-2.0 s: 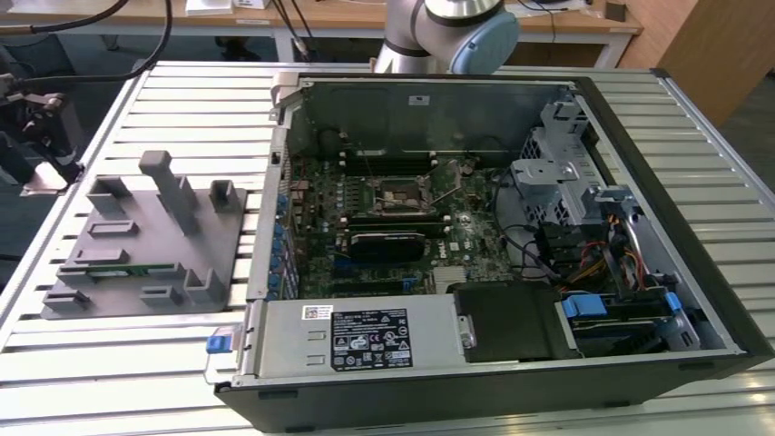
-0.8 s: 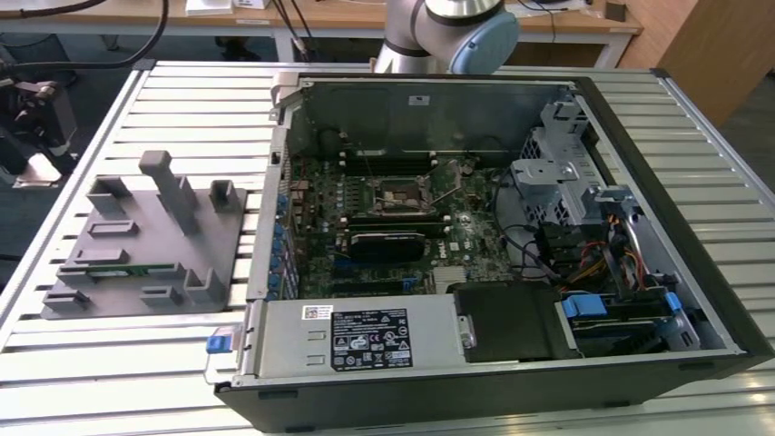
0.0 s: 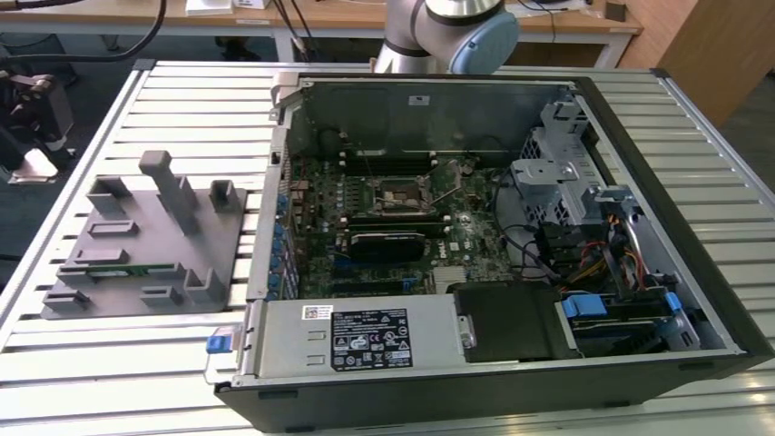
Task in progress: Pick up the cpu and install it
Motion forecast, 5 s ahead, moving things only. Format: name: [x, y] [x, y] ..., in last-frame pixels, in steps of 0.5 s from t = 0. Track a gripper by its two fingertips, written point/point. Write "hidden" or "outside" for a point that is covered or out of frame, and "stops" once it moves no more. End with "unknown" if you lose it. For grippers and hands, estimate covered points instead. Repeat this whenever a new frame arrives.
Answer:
square silver CPU: [34, 167] [30, 164] [26, 159] [22, 153] [17, 145] [11, 135] [5, 125] [1, 115] [0, 107] [2, 104] [7, 102]
gripper: [71, 176]/[31, 177] [68, 173]/[27, 173] [65, 168]/[24, 169] [61, 163]/[20, 164] [57, 157]/[15, 157] [51, 148]/[8, 149] [43, 137]/outside [35, 126]/outside [28, 116]/outside [30, 114]/outside [42, 114]/outside

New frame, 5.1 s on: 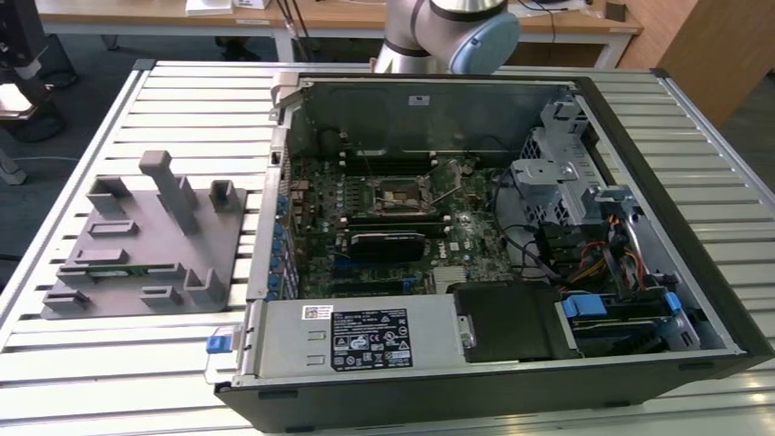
square silver CPU: [10, 102] [21, 103] [37, 103] [56, 103] [76, 103] [97, 103] [118, 103] [139, 103] [162, 103] [180, 104] [200, 104]
gripper: [45, 114]/outside [57, 114]/[11, 115] [73, 115]/[27, 115] [93, 115]/[48, 115] [111, 115]/[66, 115] [129, 115]/[84, 115] [149, 115]/[104, 115] [169, 115]/[125, 115] [189, 115]/[145, 115] [209, 115]/[166, 116] [228, 115]/[185, 116]

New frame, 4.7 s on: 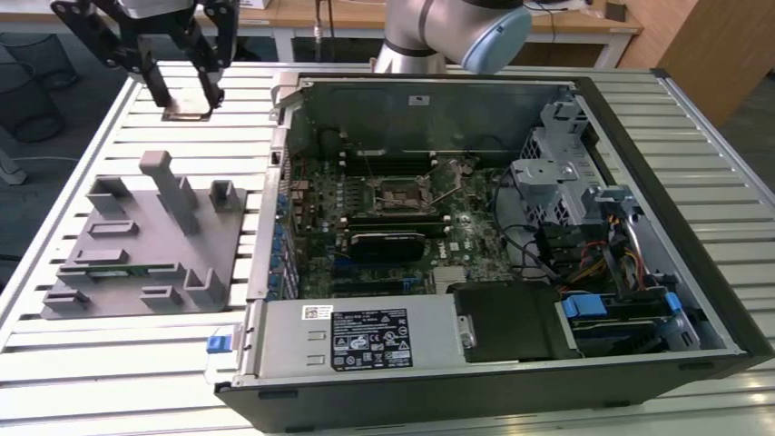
square silver CPU: [188, 104] [207, 104] [227, 104] [248, 104] [268, 104] [290, 105] [311, 105] [326, 105] [342, 105] [357, 105] [368, 105]
gripper: [217, 115]/[174, 116] [235, 115]/[192, 116] [255, 115]/[212, 116] [274, 115]/[231, 116] [294, 115]/[252, 116] [314, 115]/[272, 116] [331, 115]/[290, 116] [344, 116]/[303, 116] [361, 116]/[320, 116] [376, 116]/[335, 116] [389, 116]/[349, 117]

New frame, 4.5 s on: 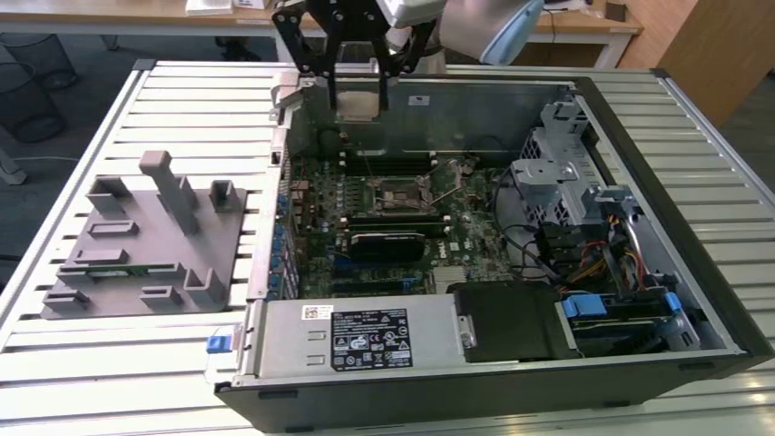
square silver CPU: [357, 105] [368, 105] [379, 105] [390, 105] [401, 106] [411, 106] [421, 106] [432, 106] stops
gripper: [376, 116]/[335, 116] [389, 116]/[349, 117] [395, 116]/[355, 116] [406, 115]/[366, 115] [415, 114]/[376, 115] [425, 114]/[386, 115] [438, 114]/[400, 115] [451, 114]/[412, 114] [453, 115]/[415, 115] stops

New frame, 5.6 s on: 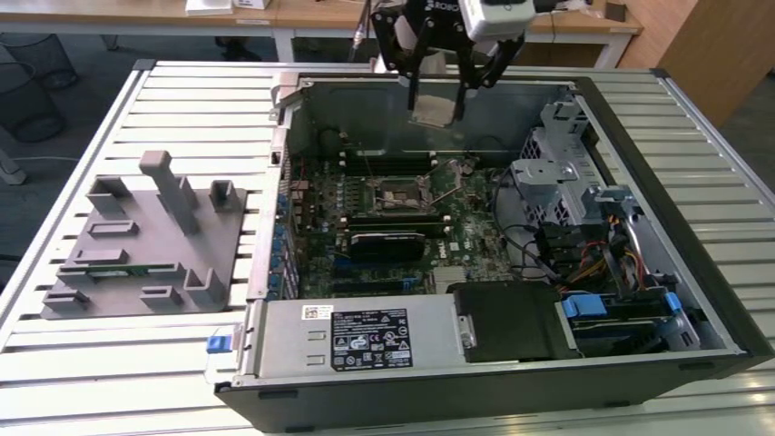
gripper: [452, 123]/[414, 116] [452, 126]/[414, 117] [451, 128]/[415, 117] [450, 130]/[415, 117] [450, 131]/[416, 117] [449, 132]/[417, 118] [449, 134]/[418, 118] [448, 134]/[418, 117] [447, 136]/[419, 118] stops

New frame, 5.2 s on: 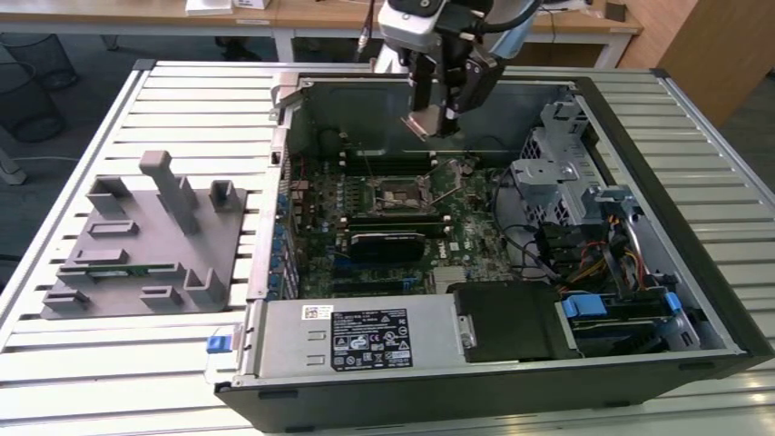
gripper: [443, 140]/[420, 120] [441, 142]/[421, 121] [439, 144]/[422, 121] [436, 145]/[422, 122] [434, 146]/[423, 123] [431, 146]/[422, 123] [428, 147]/[420, 123] stops

